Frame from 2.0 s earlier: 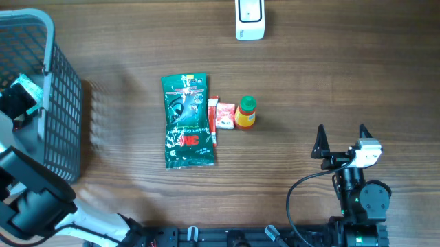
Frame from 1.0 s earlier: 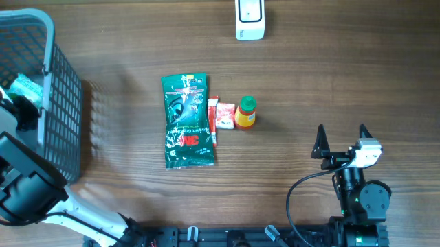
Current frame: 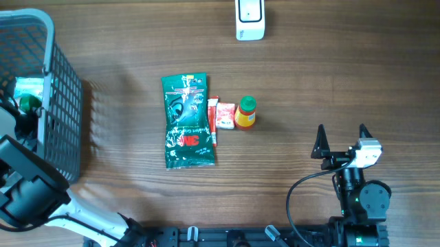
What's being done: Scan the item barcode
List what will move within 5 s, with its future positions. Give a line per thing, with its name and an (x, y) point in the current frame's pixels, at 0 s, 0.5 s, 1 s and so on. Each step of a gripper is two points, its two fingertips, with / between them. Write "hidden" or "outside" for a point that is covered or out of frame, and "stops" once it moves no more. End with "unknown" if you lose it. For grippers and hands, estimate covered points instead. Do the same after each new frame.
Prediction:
small jar with green lid: (30, 110) (31, 111) (32, 112) hidden hidden hidden (52, 118) stops
robot's left gripper: (48, 142)/(59, 125) (5, 121)/(25, 90) outside/(24, 98) outside/(29, 98) (9, 119)/(34, 105) (5, 115)/(27, 101) outside outside outside (24, 119)/(47, 94) (23, 116)/(55, 102)

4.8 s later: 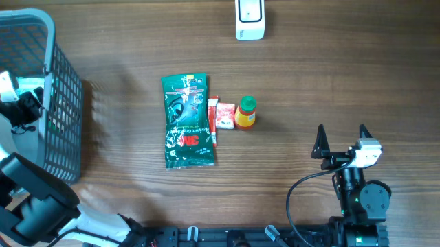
small jar with green lid: (52, 118) (52, 118) (52, 118) (49, 119) hidden hidden (3, 34) hidden hidden hidden hidden
red sauce bottle with yellow label and green cap: (245, 113) (245, 113) (245, 113) (245, 113) (245, 113) (245, 113) (245, 113) (245, 113) (249, 110) (255, 106) (256, 104)
robot's left gripper: (23, 117)/(53, 101) (28, 120)/(56, 101) (32, 128)/(58, 106) (50, 135)/(74, 115) (44, 139)/(65, 125) outside/(17, 85) (69, 34)/(99, 30) (195, 94)/(221, 96) (225, 142)/(250, 147) (230, 146)/(254, 143) (228, 141)/(260, 137)

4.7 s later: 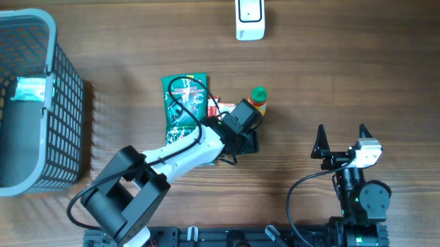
light teal packet: (32, 89) (32, 89) (32, 89) (32, 89) (32, 89) (32, 90) (34, 91) hidden (36, 114) hidden (14, 110)
robot's left gripper: (230, 146)/(255, 143) (228, 116)/(261, 110) (72, 52)/(106, 22) outside (22, 105)/(30, 74) (25, 106)/(33, 79) (30, 95)/(30, 95) (40, 118)/(41, 113) (30, 127)/(39, 96) (42, 117)/(43, 112) outside

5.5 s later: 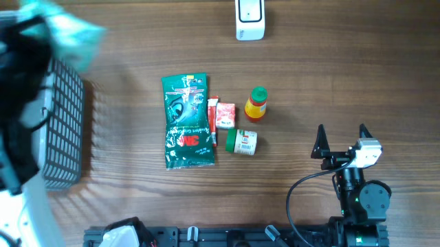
light teal packet: (67, 34) (203, 110) (212, 135) (212, 142) stops
robot's left gripper: (55, 22)/(56, 20) (199, 87)/(199, 87) (203, 119)/(204, 119) (185, 115)/(216, 102) outside (68, 3)/(135, 7) outside/(56, 66) outside/(53, 67) outside/(36, 67) outside/(9, 174) outside/(6, 187)
robot's right gripper: (320, 125)/(358, 124) (320, 125)/(358, 124) (320, 125)/(358, 124) (320, 125)/(358, 124) (320, 125)/(358, 124) (317, 126)/(351, 124) (285, 152)/(295, 142) (276, 170)/(282, 155) (282, 161)/(294, 158) (274, 120)/(304, 121) (234, 132)/(267, 132)

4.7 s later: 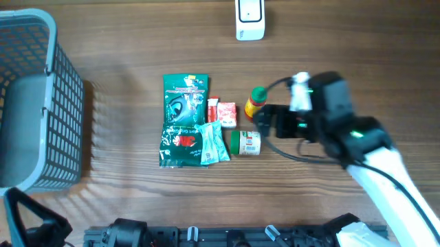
red sauce bottle with yellow label and green cap: (256, 104) hidden hidden hidden (252, 102) (252, 102) (251, 104) (248, 109) (233, 118) (223, 122) (217, 119)
robot's left gripper: outside/(8, 183) outside/(6, 187) outside/(10, 184) outside/(10, 184) outside/(15, 181) outside/(18, 179) outside/(18, 178) outside/(18, 179) outside/(14, 188) outside/(8, 200) outside/(7, 201)
robot's right gripper: (253, 118)/(284, 118) (234, 127)/(266, 128) (234, 134)/(268, 134) (224, 97)/(262, 86) (232, 77)/(266, 68) (232, 96)/(259, 85) (241, 100)/(255, 94) (248, 109)/(262, 105) (229, 105)/(244, 104) (222, 113)/(237, 122) (217, 104)/(231, 114)

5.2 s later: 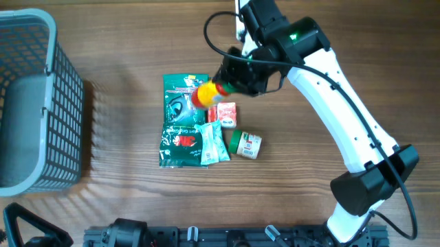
red sauce bottle with yellow label and green cap: (213, 93) (212, 105) (304, 134) (278, 108) (263, 92) hidden (280, 101) stops
robot's left gripper: outside/(8, 200) outside/(11, 197) outside/(12, 197) outside/(17, 192) outside/(20, 190) outside/(20, 190) outside/(40, 170) (71, 139)/(104, 126) (87, 151)/(118, 134) (98, 182)/(131, 164) (98, 182)/(131, 164)
robot's right gripper: (214, 79)/(229, 86) (215, 95)/(229, 93) (302, 127)/(319, 116) (263, 98)/(278, 95) (271, 86)/(286, 85) (267, 91)/(299, 92) (294, 86)/(334, 90) (271, 80)/(311, 82) (273, 76)/(303, 78) (270, 86)/(299, 87) (270, 93)/(296, 94)

